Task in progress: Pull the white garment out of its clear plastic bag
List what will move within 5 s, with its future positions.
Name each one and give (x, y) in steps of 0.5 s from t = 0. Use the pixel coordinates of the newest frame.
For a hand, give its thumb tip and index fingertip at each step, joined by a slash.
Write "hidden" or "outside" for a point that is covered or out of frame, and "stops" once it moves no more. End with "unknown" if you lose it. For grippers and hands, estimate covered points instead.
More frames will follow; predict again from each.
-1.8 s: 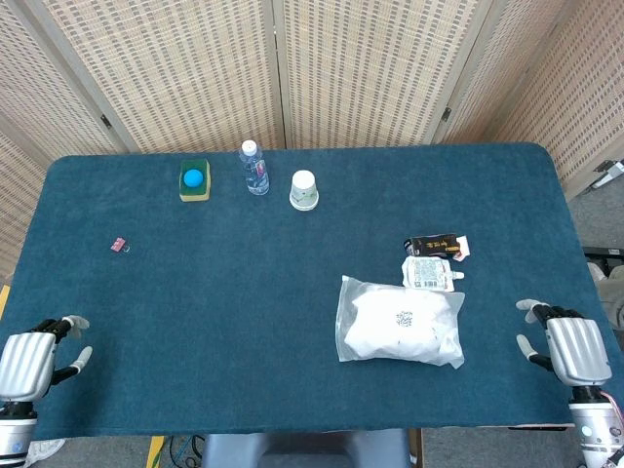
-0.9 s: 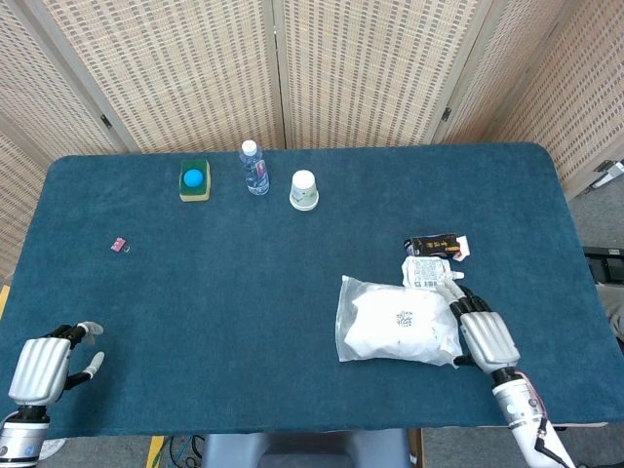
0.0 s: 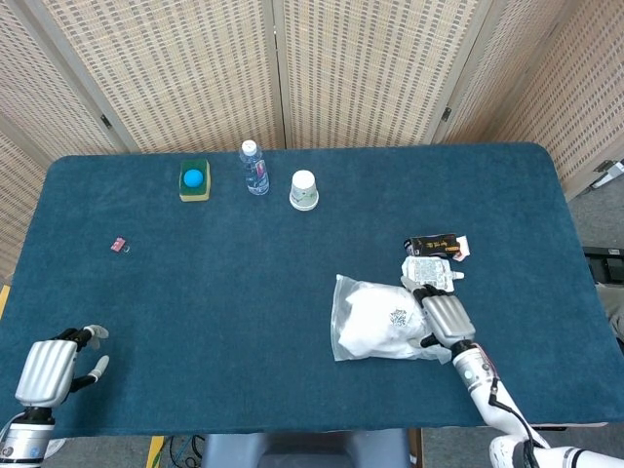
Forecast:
white garment: (392, 321) (379, 304) (354, 295) (325, 298) (307, 299) (301, 297) (297, 299) (294, 301) (293, 302) (293, 301) (301, 293)
clear plastic bag: (391, 319) (378, 302) (353, 294) (324, 298) (307, 299) (301, 297) (297, 299) (293, 301) (292, 302) (293, 301) (314, 292)
left robot hand: (105, 359)/(106, 333) (111, 353)/(113, 326) (139, 332)/(143, 297) (191, 318)/(198, 275) (222, 322)/(233, 279) (231, 325)/(241, 281) (240, 328)/(249, 283) (246, 331)/(251, 288) (243, 331)/(247, 293) (240, 328)/(243, 294) (223, 311)/(223, 288)
right robot hand: (413, 343)/(404, 280) (411, 331)/(401, 281) (394, 326)/(379, 280) (371, 327)/(349, 283) (357, 325)/(333, 283) (351, 323)/(327, 282) (347, 323)/(322, 282) (341, 324)/(316, 284) (340, 324)/(314, 284) (340, 323)/(315, 282) (359, 317)/(338, 275)

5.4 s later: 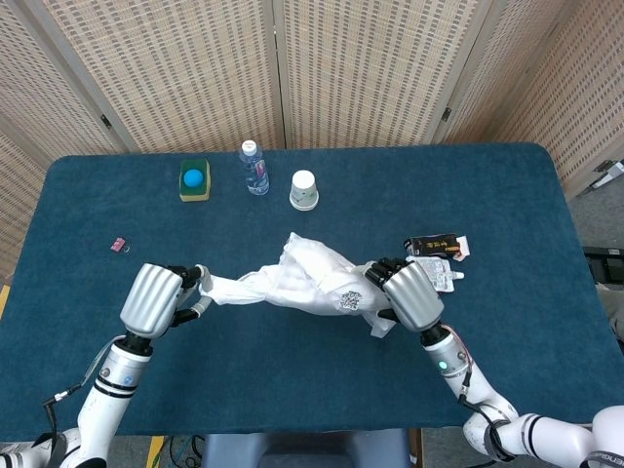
white garment: (308, 286) (299, 308) (292, 318) (292, 318) (292, 317) (294, 311) (298, 300) (303, 291) (298, 286) (291, 282) (273, 278)
clear plastic bag: (331, 284) (312, 308) (304, 317) (304, 317) (307, 316) (317, 310) (335, 300) (359, 293) (384, 286) (402, 282) (415, 276)
left robot hand: (209, 298)/(208, 284) (217, 309)/(219, 296) (220, 318)/(223, 304) (221, 321)/(224, 307) (216, 321)/(219, 307) (198, 313)/(199, 300) (178, 303)/(178, 291) (171, 298)/(170, 286) (165, 294)/(164, 283) (155, 290)/(153, 279) (138, 286)/(135, 274)
right robot hand: (373, 312)/(357, 270) (368, 301)/(352, 252) (375, 305)/(362, 268) (372, 315)/(361, 283) (366, 316)/(353, 287) (374, 311)/(363, 288) (392, 307)/(384, 284) (417, 300)/(410, 277) (447, 292)/(441, 264) (466, 285)/(462, 255) (479, 280)/(475, 249)

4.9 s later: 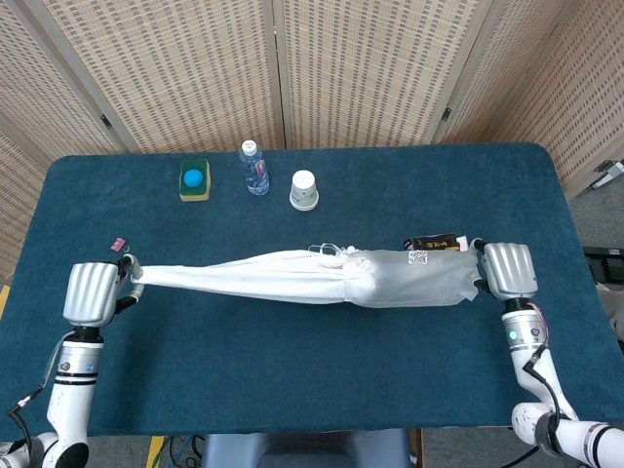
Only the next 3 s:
white garment: (276, 277) (263, 280) (260, 287) (264, 296) stops
clear plastic bag: (412, 278) (424, 268) (413, 278) (422, 283) stops
left robot hand: (140, 286)/(137, 274) (128, 288)/(126, 274) (139, 294)/(137, 249) (136, 302)/(127, 240) (111, 316)/(100, 257) (73, 339)/(61, 285) (35, 361)/(22, 312)
right robot hand: (476, 281)/(472, 250) (488, 276)/(487, 244) (474, 277)/(482, 207) (503, 270)/(524, 199) (528, 285)/(552, 219) (543, 315)/(562, 255) (559, 345)/(572, 291)

